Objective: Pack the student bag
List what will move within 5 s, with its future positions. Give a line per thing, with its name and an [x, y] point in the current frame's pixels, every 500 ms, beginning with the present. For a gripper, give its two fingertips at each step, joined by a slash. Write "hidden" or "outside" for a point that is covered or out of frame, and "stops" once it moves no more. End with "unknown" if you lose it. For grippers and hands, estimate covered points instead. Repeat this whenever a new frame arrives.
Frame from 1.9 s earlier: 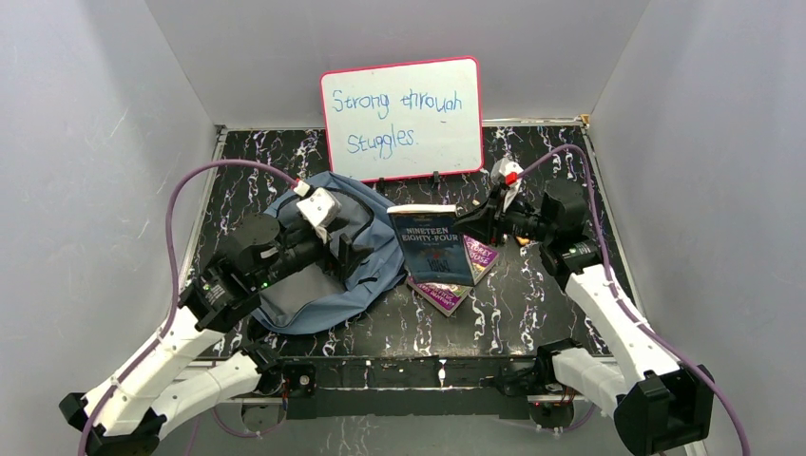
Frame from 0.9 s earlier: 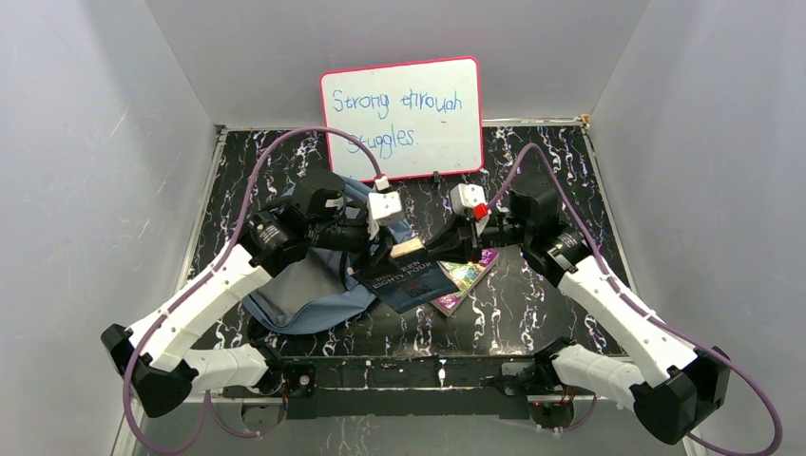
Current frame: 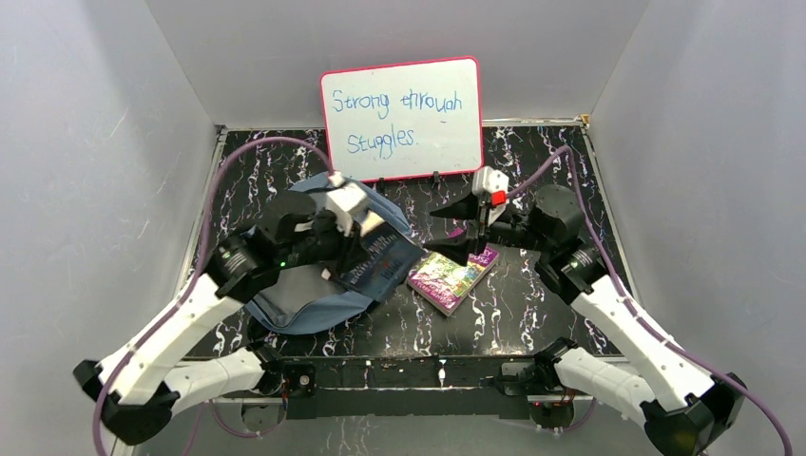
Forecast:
dark blue Nineteen Eighty-Four book: [378, 257] [286, 266] [257, 283] [262, 278] [264, 278] [267, 278] [273, 271] [275, 268] [284, 270] [295, 263] [317, 254]
robot's left gripper: [366, 250]/[371, 254] [263, 256]/[268, 252] [245, 285]/[251, 280] [249, 280]/[254, 275] [251, 279]/[257, 274] [251, 283]/[256, 278] [260, 274]/[264, 269] [264, 273]/[268, 268] [274, 276]/[277, 271] [289, 268]/[292, 264] [311, 257]/[314, 253]
robot's right gripper: [423, 241]/[430, 211] [422, 216]/[447, 207] [328, 234]/[353, 214] [317, 263]/[337, 240] [310, 261]/[328, 234] [321, 255]/[330, 238] [321, 239]/[321, 239] [316, 233]/[316, 233] [314, 227]/[314, 227] [317, 223]/[317, 223] [334, 218]/[334, 218]

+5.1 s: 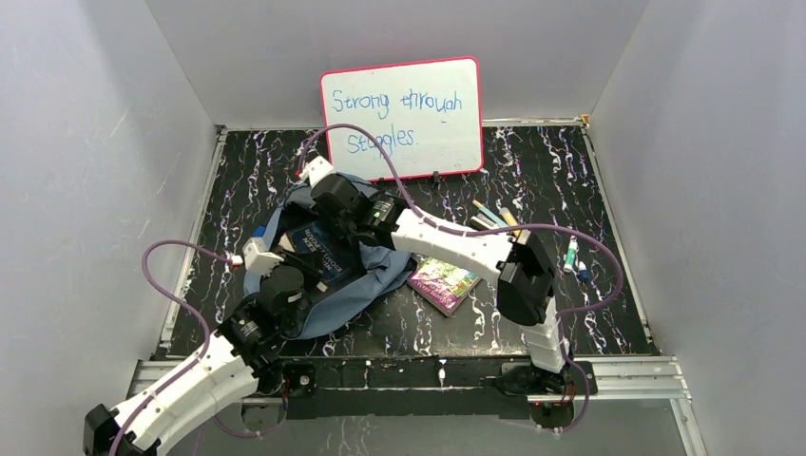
robot's left gripper: [315, 254]/[318, 250] [315, 239]/[317, 235] [330, 241]/[332, 237] [318, 258]/[334, 232] [284, 265]/[309, 237] [277, 268]/[307, 245] [285, 268]/[317, 249] [318, 254]/[354, 250] [399, 229]/[433, 237] [430, 240]/[457, 248] [438, 253]/[456, 259]
robot's right gripper: [338, 215]/[338, 215] [343, 212]/[343, 212] [342, 213]/[342, 213] [344, 214]/[344, 214] [341, 222]/[341, 222] [345, 245]/[362, 230] [443, 234]/[473, 232] [481, 243]/[512, 258] [478, 252]/[506, 268] [475, 257]/[500, 275] [472, 258]/[494, 277]

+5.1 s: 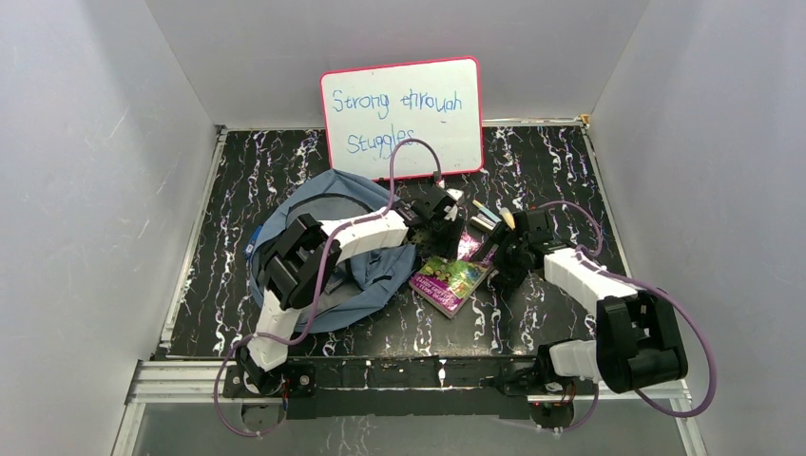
purple Storey Treehouse book: [453, 275] [456, 276] [462, 266] [451, 260] [446, 263] [447, 258] [443, 250] [436, 223] [427, 181] [436, 177] [443, 177]
robot's left gripper: [439, 254]/[455, 259] [440, 260]/[453, 264] [433, 231]/[463, 236] [404, 221]/[432, 238] [408, 239]/[431, 260] [427, 253]/[438, 264] [430, 254]/[435, 259] [399, 222]/[406, 225] [406, 190]/[412, 192] [418, 190]/[424, 191] [425, 188]/[430, 189]
robot's right gripper: [473, 259]/[494, 277] [483, 265]/[486, 268] [486, 250]/[488, 250] [468, 238]/[469, 237] [459, 241]/[460, 238] [459, 238]/[460, 235] [459, 237]/[462, 227] [469, 221]/[489, 214] [471, 203]/[474, 212] [470, 198]/[469, 204] [467, 190]/[466, 194]

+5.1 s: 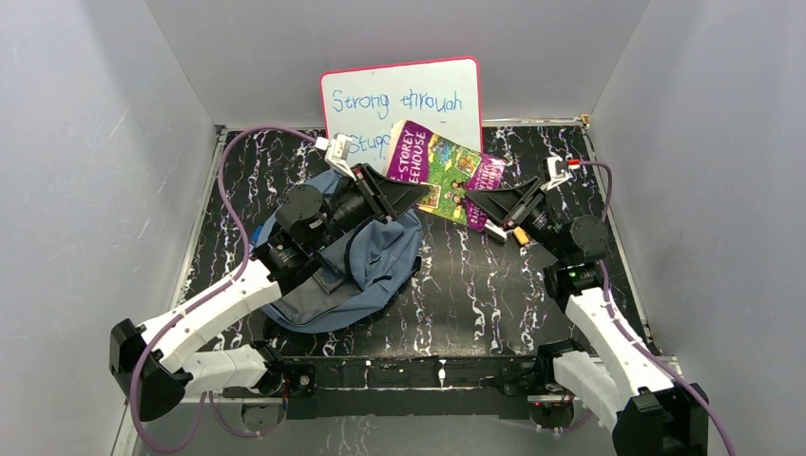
purple Storey Treehouse book: [445, 176] [443, 188] [442, 199] [441, 209] [421, 212] [347, 227] [271, 268] [255, 279] [248, 282] [248, 283] [256, 284]
robot's left gripper: [425, 187]/[430, 188] [425, 207]/[434, 212] [429, 223]/[434, 232] [415, 226]/[421, 236] [414, 227]/[417, 231] [325, 238]/[332, 235] [265, 282]/[273, 277] [252, 293]/[260, 288] stops
robot's right gripper: [467, 191]/[466, 192] [470, 202]/[471, 200] [474, 202]/[476, 197] [474, 215]/[476, 209] [475, 217]/[481, 204] [472, 200]/[491, 199] [387, 229]/[410, 219] [318, 258]/[340, 231] [319, 261]/[334, 230] [320, 255]/[332, 227] [329, 249]/[334, 236]

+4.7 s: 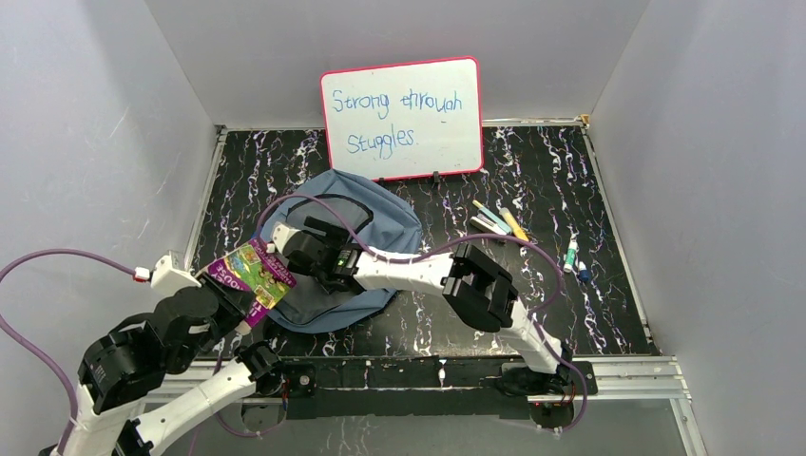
purple Storey Treehouse book: [249, 283] [261, 285] [283, 275] [297, 269] [311, 263] [323, 259] [327, 244] [330, 248] [331, 250] stops
robot's left gripper: [245, 297]/[252, 291] [259, 297]/[266, 292] [281, 290]/[287, 285] [300, 283]/[305, 278] [314, 278]/[320, 272] [327, 272]/[332, 267] [331, 252]/[335, 246] [337, 257]/[340, 252] [339, 251]/[343, 245] [314, 265]/[331, 247] [300, 271]/[322, 253]
robot's right gripper: [324, 256]/[335, 229] [330, 244]/[331, 241] [332, 227]/[332, 227] [334, 220]/[334, 220] [336, 219]/[336, 219] [338, 219]/[338, 219] [338, 220]/[338, 220] [337, 221]/[337, 221] [338, 224]/[338, 224] stops

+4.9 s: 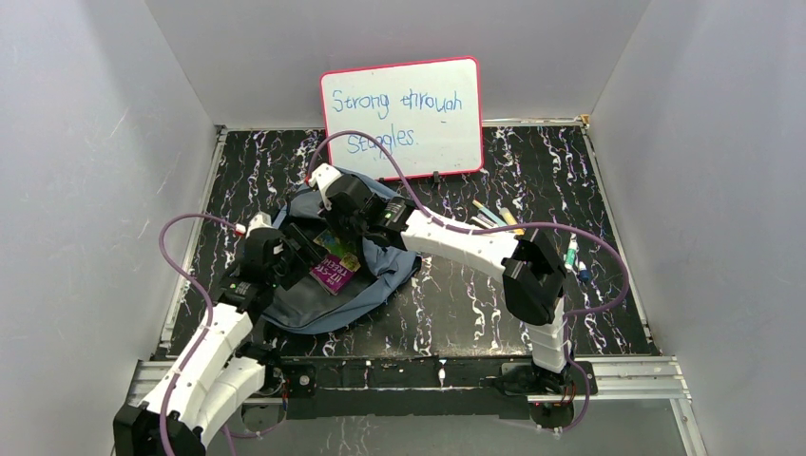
robot's left gripper: [304, 268]/[325, 250] [288, 268]/[311, 251] [258, 278]/[281, 254] [246, 300]/[268, 271] [245, 305]/[266, 275] [232, 307]/[252, 275] [232, 308]/[254, 276] [241, 290]/[267, 267] [225, 282]/[251, 261] [237, 278]/[260, 261] [238, 276]/[262, 264]
robot's right gripper: [337, 227]/[337, 227] [327, 246]/[335, 236] [337, 235]/[361, 215] [350, 213]/[375, 207] [348, 221]/[353, 220] [299, 278]/[306, 268] [305, 286]/[317, 269] [311, 284]/[324, 268] [315, 286]/[329, 270] [323, 287]/[336, 271] [324, 288]/[338, 272]

